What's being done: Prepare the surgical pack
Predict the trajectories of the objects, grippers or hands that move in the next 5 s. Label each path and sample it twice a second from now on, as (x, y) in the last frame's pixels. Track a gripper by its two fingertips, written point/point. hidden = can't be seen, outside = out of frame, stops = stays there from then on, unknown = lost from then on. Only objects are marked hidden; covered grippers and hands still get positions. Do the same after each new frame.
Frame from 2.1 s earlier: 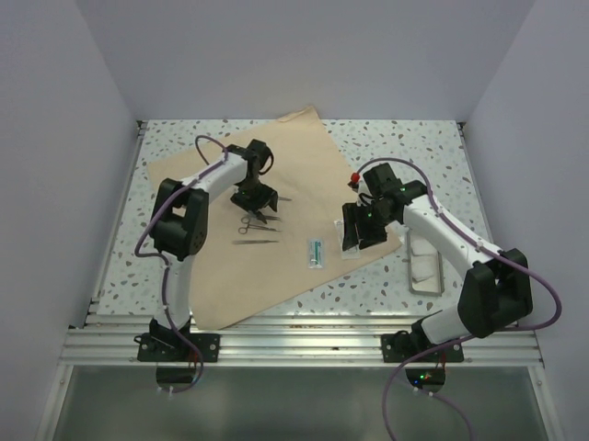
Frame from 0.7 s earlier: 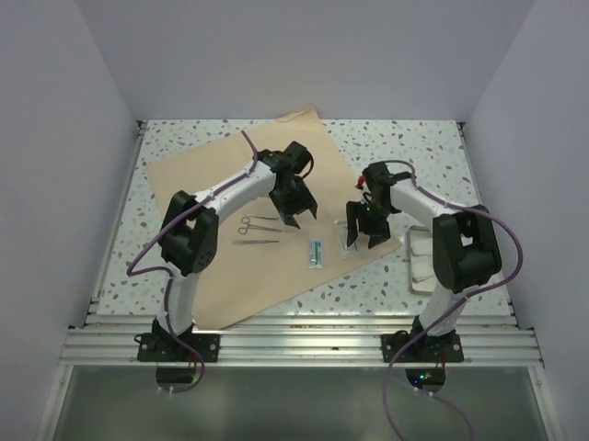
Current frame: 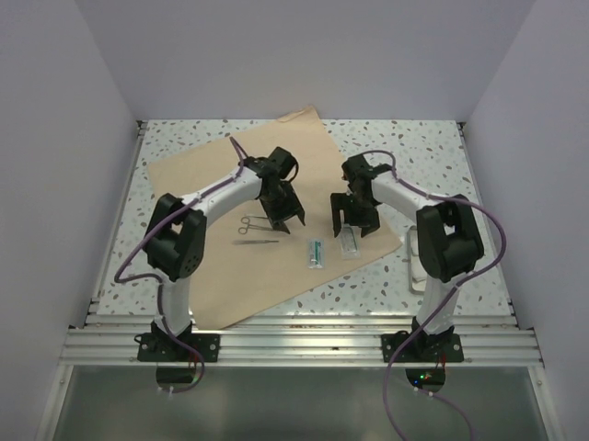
clear white packet: (348, 239) (348, 239) (348, 239) (368, 243) (401, 249) (427, 255) (417, 260) (416, 261) hidden hidden hidden
robot's left gripper: (290, 231)/(303, 224) (271, 221)/(284, 213) (263, 218)/(276, 211) (257, 213)/(270, 207) (244, 215)/(259, 210) (238, 217)/(252, 213) (236, 218)/(251, 214) (233, 219)/(248, 215) (231, 218)/(246, 214) stops
robot's right gripper: (336, 235)/(361, 235) (340, 240)/(360, 238) (339, 242)/(355, 240) (346, 241)/(356, 240) (401, 238)/(413, 239) (422, 254)/(437, 255) (413, 258)/(439, 258) (329, 236)/(354, 235) (307, 249)/(328, 249) (305, 253)/(324, 253) (305, 254)/(320, 254)

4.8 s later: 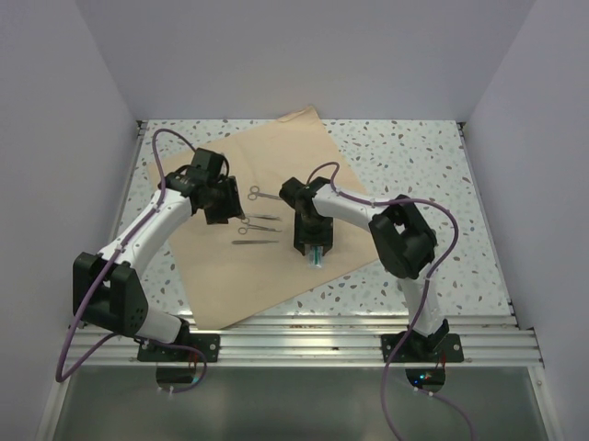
green-striped packet: (316, 254) (314, 254) (326, 253) (329, 253) (329, 253) (329, 253) (327, 253) (335, 250) (396, 241) (418, 256) (423, 264)
robot's right gripper: (305, 253)/(323, 254) (308, 254)/(319, 254) (318, 247)/(336, 246) (320, 252)/(342, 250) (321, 252)/(341, 251) (320, 253)/(338, 252) (320, 253)/(335, 253) (326, 251)/(339, 250) (389, 233)/(403, 235) (415, 258)/(435, 259) (400, 231)/(422, 235)

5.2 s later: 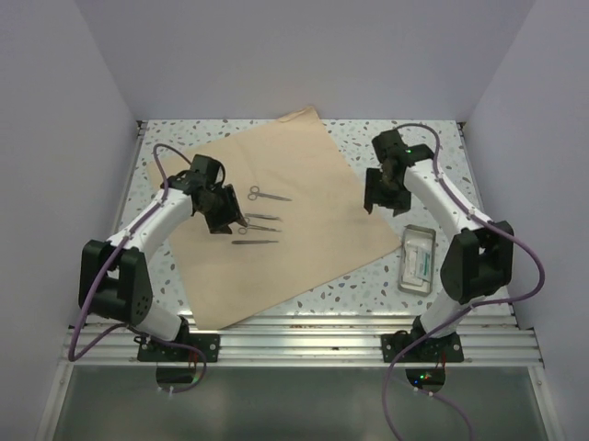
short steel tweezers: (263, 217) (263, 217) (263, 217) (264, 215) (265, 213) (267, 212) (267, 212) (268, 211) (270, 213) (287, 220) (304, 231)
robot's left gripper: (232, 231)/(246, 225) (259, 216)/(269, 206) (268, 223)/(274, 213) (269, 217)/(272, 211) (272, 211)/(272, 211) (266, 214)/(276, 209) (266, 216)/(279, 207) (268, 216)/(276, 210) (271, 216)/(271, 216) (300, 231)/(300, 231) (308, 234)/(308, 234)
robot's right gripper: (371, 213)/(393, 214) (344, 247)/(365, 245) (345, 254)/(366, 252) (345, 255)/(366, 252) (344, 251)/(365, 248) (322, 221)/(343, 220) (343, 242)/(364, 243) (348, 246)/(369, 248) (343, 238)/(364, 240) (310, 217)/(328, 224) (301, 219)/(314, 225)

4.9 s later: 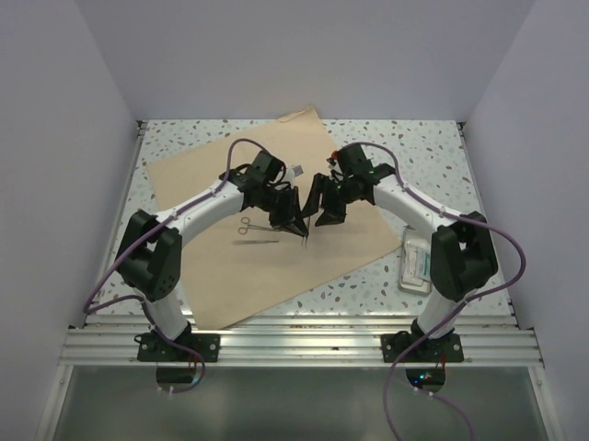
short steel tweezers: (303, 231) (343, 240) (387, 250) (414, 259) (407, 264) stops
ring-handled steel forceps: (258, 227) (258, 227) (258, 227) (258, 227) (258, 227) (258, 227) (258, 226) (259, 224) (266, 225) (277, 229) (285, 230)
robot's left gripper: (307, 234)/(307, 234) (303, 232)/(315, 229) (273, 214)/(291, 207) (256, 222)/(274, 212) (258, 222)/(270, 213) (267, 233)/(277, 223) (268, 233)/(273, 228) (270, 230)/(271, 230) (276, 234)/(277, 234) (286, 237)/(287, 237) (291, 238)/(292, 238)
robot's right gripper: (300, 218)/(315, 224) (321, 226)/(321, 226) (412, 245)/(412, 245) (413, 255)/(423, 256) (396, 239)/(414, 241) (380, 241)/(397, 241) (379, 241)/(397, 242) (379, 242)/(397, 242) (359, 230)/(375, 232) (303, 223)/(317, 232) (284, 226)/(295, 234)

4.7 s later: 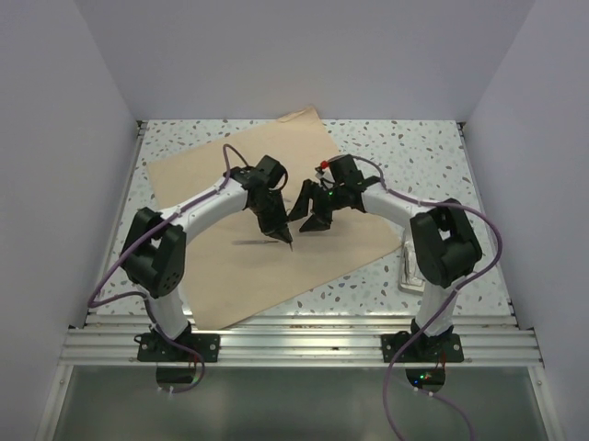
ring-handled steel forceps: (283, 231) (288, 228) (350, 226) (407, 235) (418, 244) (414, 251) stops
robot's left gripper: (290, 240)/(291, 240) (292, 238)/(292, 238) (270, 230)/(285, 222) (260, 235)/(276, 227) (253, 239)/(269, 230) (253, 238)/(267, 227) (270, 246)/(282, 235) (266, 246)/(274, 237) (266, 243)/(270, 237) (269, 240)/(270, 239) (271, 242)/(271, 241)
robot's right gripper: (287, 221)/(300, 230) (285, 229)/(286, 230) (335, 231)/(335, 231) (423, 237)/(423, 237) (420, 249)/(430, 248) (396, 234)/(412, 234) (383, 240)/(399, 240) (379, 243)/(395, 243) (378, 245)/(394, 245) (376, 244)/(392, 244) (365, 235)/(380, 235)

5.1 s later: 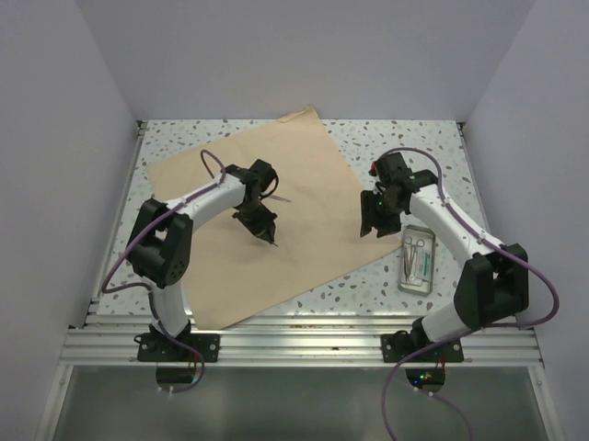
long slim steel tweezers: (260, 234) (253, 245) (250, 244) (250, 243) (250, 244) (249, 246) (253, 246) (296, 244) (375, 249) (412, 254) (411, 259)
robot's left gripper: (271, 242)/(271, 241) (260, 255)/(260, 255) (254, 255)/(254, 255) (255, 255)/(255, 255) (252, 259)/(252, 259) (251, 260)/(251, 260) (254, 258)/(254, 258) (251, 234)/(263, 230) (271, 221)/(284, 215) (281, 215)/(294, 206) (279, 202)/(292, 193)
robot's right gripper: (362, 235)/(376, 235) (345, 237)/(359, 238) (343, 237)/(357, 238) (288, 236)/(301, 241) (254, 243)/(266, 249) (243, 250)/(255, 256) (244, 255)/(244, 255) (297, 232)/(297, 232) (407, 237)/(407, 237) (413, 251)/(416, 251) (403, 246)/(419, 248)

